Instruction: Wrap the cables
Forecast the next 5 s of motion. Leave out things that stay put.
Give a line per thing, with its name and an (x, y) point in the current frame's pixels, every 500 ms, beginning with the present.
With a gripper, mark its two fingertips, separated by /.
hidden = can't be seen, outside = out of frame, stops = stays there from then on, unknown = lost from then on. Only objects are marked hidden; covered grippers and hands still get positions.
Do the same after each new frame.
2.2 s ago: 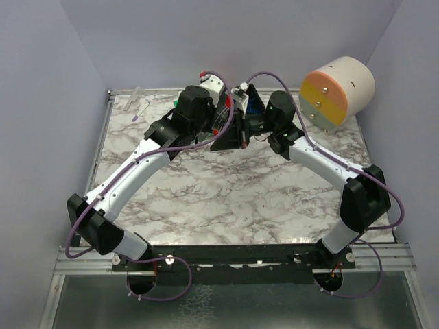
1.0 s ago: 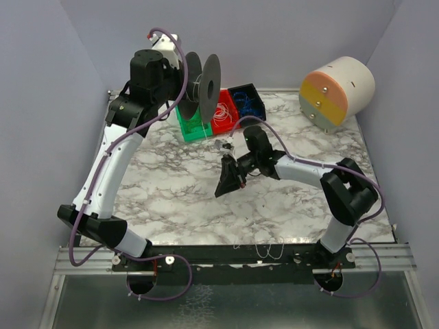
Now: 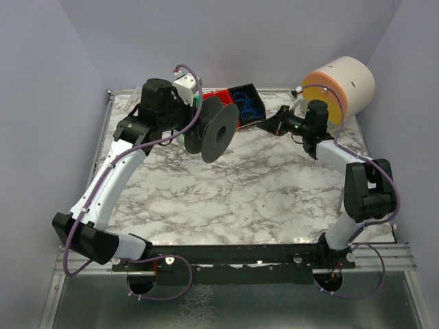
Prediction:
dark grey spool: (211, 129) (227, 131) (239, 125) (245, 108) (252, 96) (253, 85) (249, 80) (248, 83) (241, 78) (209, 59) (186, 58)
thin white cable: (232, 126) (235, 127) (238, 122) (241, 108) (244, 103) hidden hidden hidden (241, 132) hidden (217, 103)
robot's left gripper: (200, 121)/(200, 121) (213, 136)/(213, 136) (214, 131)/(214, 131) (226, 113)/(226, 113) (230, 97)/(230, 97) (230, 88)/(230, 88) (224, 85)/(224, 85) (226, 90)/(226, 90) (224, 88)/(224, 88) (177, 62)/(177, 62) (167, 68)/(167, 68)
robot's right gripper: (258, 124)/(258, 124) (274, 102)/(274, 102) (292, 95)/(292, 95) (263, 131)/(266, 127) (252, 163)/(253, 148) (239, 157)/(239, 140) (234, 159)/(233, 143) (233, 153)/(233, 136) (224, 148)/(224, 148) (266, 129)/(266, 129) (315, 150)/(315, 150)

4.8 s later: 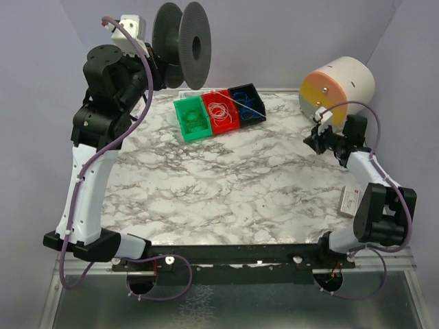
dark grey spool: (182, 45) (192, 78) (202, 72) (205, 70) (203, 72) (213, 89) (224, 110) (220, 131) (215, 132) (216, 134) (222, 125)
thin white cable: (230, 100) (196, 107) (196, 113) (202, 110) (200, 108) (235, 108) (254, 105) (236, 120) (224, 123) (223, 127) (228, 121)
robot's left gripper: (165, 61)/(165, 61) (176, 87)/(176, 87) (185, 81)/(185, 81) (190, 80)/(190, 80) (190, 83)/(190, 83) (195, 91)/(195, 91) (209, 114)/(209, 114) (204, 133)/(204, 133) (200, 133)/(200, 133) (200, 132)/(200, 132) (207, 122)/(207, 122)
robot's right gripper: (305, 140)/(305, 140) (311, 158)/(316, 148) (285, 164)/(284, 146) (228, 156)/(229, 136) (211, 145)/(211, 144) (247, 132)/(247, 132) (258, 108)/(258, 108) (258, 115)/(258, 115) (245, 122)/(245, 122) (240, 127)/(240, 127) (238, 127)/(238, 127)

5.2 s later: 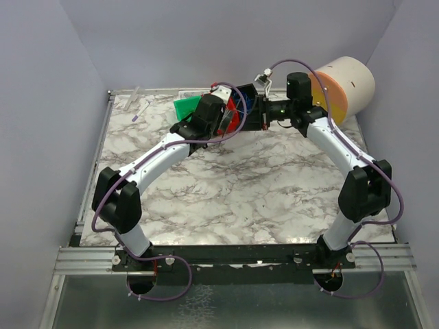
dark grey spool: (225, 121) (219, 114) (217, 108) (222, 106) (232, 110) (239, 122) (241, 125) (241, 125) (243, 127) (249, 127) (252, 126)
thin white cable: (230, 118) (223, 117) (216, 118) (219, 127) (227, 134) hidden hidden (241, 122) (244, 125) (250, 125) (254, 124)
robot's left gripper: (209, 121)/(209, 121) (211, 113)/(211, 113) (198, 115)/(198, 115) (210, 110)/(210, 110) (216, 111)/(216, 111) (222, 121)/(222, 121) (225, 121)/(225, 121) (224, 121)/(224, 121) (226, 123)/(226, 123) (230, 125)/(230, 125) (234, 122)/(234, 122)
robot's right gripper: (235, 130)/(235, 130) (219, 153)/(219, 153) (219, 155)/(219, 155) (227, 145)/(227, 145) (247, 138)/(247, 138) (259, 131)/(259, 131) (263, 130)/(263, 130) (263, 132)/(263, 132) (263, 129)/(263, 129) (272, 125)/(272, 125) (267, 126)/(267, 126)

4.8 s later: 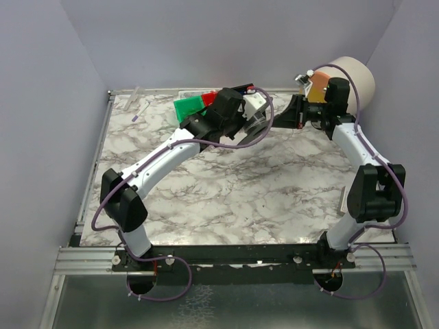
dark grey spool: (252, 127) (252, 124) (247, 118) (234, 108) (228, 99) (222, 98) (237, 111) (250, 129) (251, 136) (257, 111) (263, 102)
thin white cable: (254, 125) (254, 122) (249, 121) (237, 121) (230, 118) (235, 127) (258, 127) hidden (252, 132) (256, 108) (254, 111)
robot's left gripper: (234, 123)/(234, 123) (236, 119)/(236, 119) (232, 121)/(232, 121) (214, 116)/(214, 116) (212, 108)/(212, 108) (209, 108)/(209, 108) (218, 115)/(218, 115) (231, 131)/(231, 131) (232, 137)/(232, 137) (236, 114)/(236, 114) (247, 99)/(247, 99)
robot's right gripper: (269, 125)/(269, 125) (260, 127)/(260, 127) (244, 138)/(244, 138) (237, 143)/(237, 143) (228, 152)/(228, 152) (239, 144)/(239, 144) (265, 132)/(265, 132) (279, 127)/(279, 127) (289, 120)/(289, 120) (279, 125)/(282, 123) (270, 145)/(269, 136)

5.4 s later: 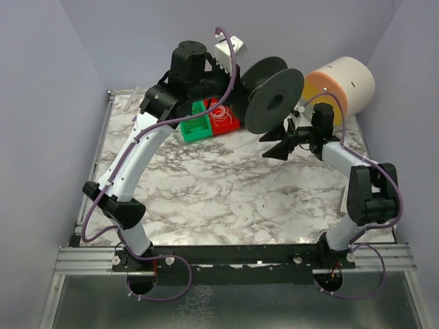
dark grey spool: (268, 95) (270, 99) (259, 90) (245, 80) (245, 84) (247, 84) (244, 83) (241, 84) (242, 83) (246, 87) (245, 89)
thin white cable: (252, 113) (250, 123) (241, 124) (233, 110) (232, 116) (233, 123) (232, 125) (230, 126) (230, 128) (232, 134) (231, 137)
robot's left gripper: (249, 92)/(249, 92) (251, 94)/(251, 94) (241, 86)/(241, 86) (226, 78)/(226, 78) (226, 84)/(226, 84) (230, 82)/(230, 82) (227, 81)/(227, 81) (226, 82)/(226, 82) (226, 81)/(226, 81) (228, 85)/(228, 85) (226, 89)/(226, 89)
robot's right gripper: (262, 155)/(258, 141) (260, 165)/(255, 150) (262, 164)/(258, 149) (262, 154)/(263, 139) (252, 153)/(253, 135) (244, 158)/(244, 140) (237, 157)/(238, 140) (232, 155)/(235, 139) (235, 150)/(241, 131) (237, 155)/(242, 133) (229, 157)/(232, 138)

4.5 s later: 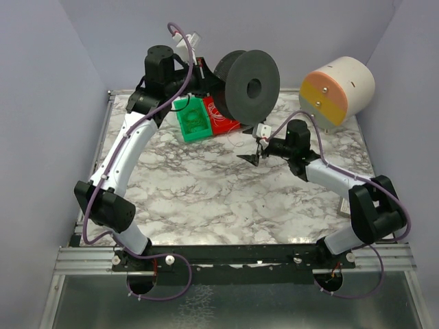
dark grey spool: (246, 87) (245, 89) (237, 84) (235, 93) (236, 113) (237, 119) (242, 119) (244, 113) (240, 105) (237, 97) (239, 102)
thin white cable: (232, 134) (231, 137) (236, 133) (262, 120) (233, 112) (236, 118) (246, 117) (247, 112) (238, 109) (229, 105) (227, 108)
robot's left gripper: (228, 84)/(228, 84) (226, 89)/(226, 89) (218, 85)/(218, 85) (217, 90)/(217, 90) (222, 107)/(222, 107) (232, 118)/(232, 118) (230, 114)/(230, 114) (229, 111)/(229, 111) (223, 104)/(223, 104) (214, 93)/(214, 93) (225, 100)/(225, 100)
robot's right gripper: (237, 155)/(242, 133) (229, 157)/(233, 137) (236, 148)/(236, 148) (263, 122)/(263, 122) (271, 121)/(271, 121) (284, 118)/(284, 118) (277, 120)/(277, 120) (252, 139)/(252, 139) (235, 153)/(235, 153) (234, 145)/(234, 145) (258, 124)/(258, 124)

